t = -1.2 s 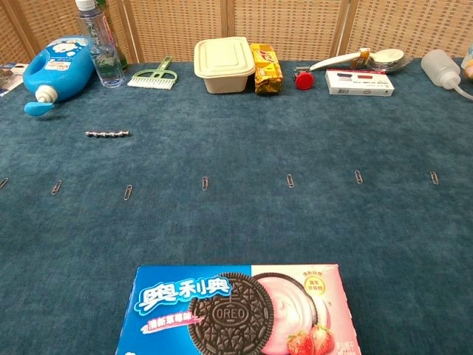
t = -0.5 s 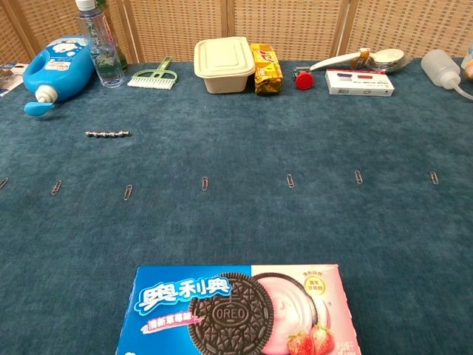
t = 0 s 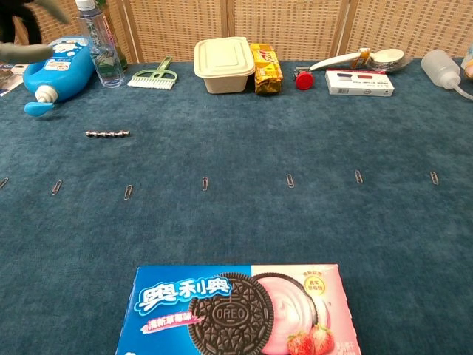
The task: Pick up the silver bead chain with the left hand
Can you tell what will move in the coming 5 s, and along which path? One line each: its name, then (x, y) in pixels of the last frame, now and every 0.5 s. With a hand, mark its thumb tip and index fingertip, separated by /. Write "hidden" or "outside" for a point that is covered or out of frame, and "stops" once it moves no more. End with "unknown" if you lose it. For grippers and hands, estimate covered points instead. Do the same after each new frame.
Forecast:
left robot hand: (52, 50)/(68, 21) (106, 79)/(123, 50) (124, 93)/(129, 79) (136, 101)/(133, 91) (136, 104)/(133, 100) (132, 111)/(128, 106) (131, 117)/(130, 112) (129, 124)/(136, 115) (127, 131)/(134, 122) (127, 135)/(135, 126) (126, 137)/(133, 130)

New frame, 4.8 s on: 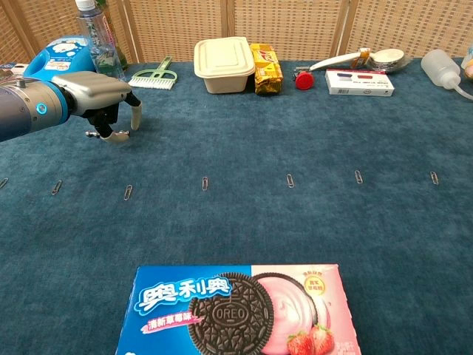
silver bead chain: (108, 134) (108, 134) (107, 134) (101, 134) (105, 126) (119, 108) (181, 122) (222, 150) (225, 172) (223, 163) (159, 92)
metal paper clip: (205, 183) (205, 183) (205, 183) (205, 183) (205, 183) (205, 183) (205, 183) (205, 183) (205, 183) (201, 172) (139, 101)
left robot hand: (128, 137)/(135, 129) (123, 138)/(130, 131) (123, 137)/(126, 133) (118, 139)/(121, 135) (121, 127)/(123, 124) (133, 109)/(137, 104) (195, 120)/(200, 115) (237, 147)/(241, 143) (242, 171)/(246, 166) (239, 160)/(243, 157) (172, 91)/(177, 87)

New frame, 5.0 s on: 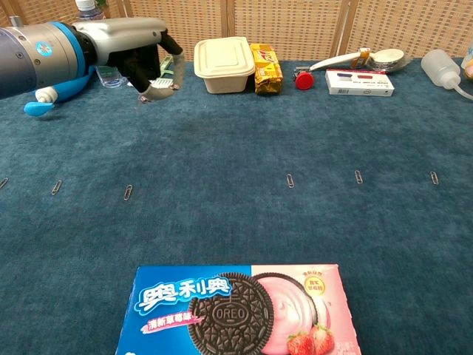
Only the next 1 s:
silver bead chain: (159, 92) (168, 129) (183, 138)
metal paper clip: (139, 101) (145, 134) (160, 135)
left robot hand: (172, 91)/(177, 87) (168, 93)/(183, 78) (124, 80)/(148, 30)

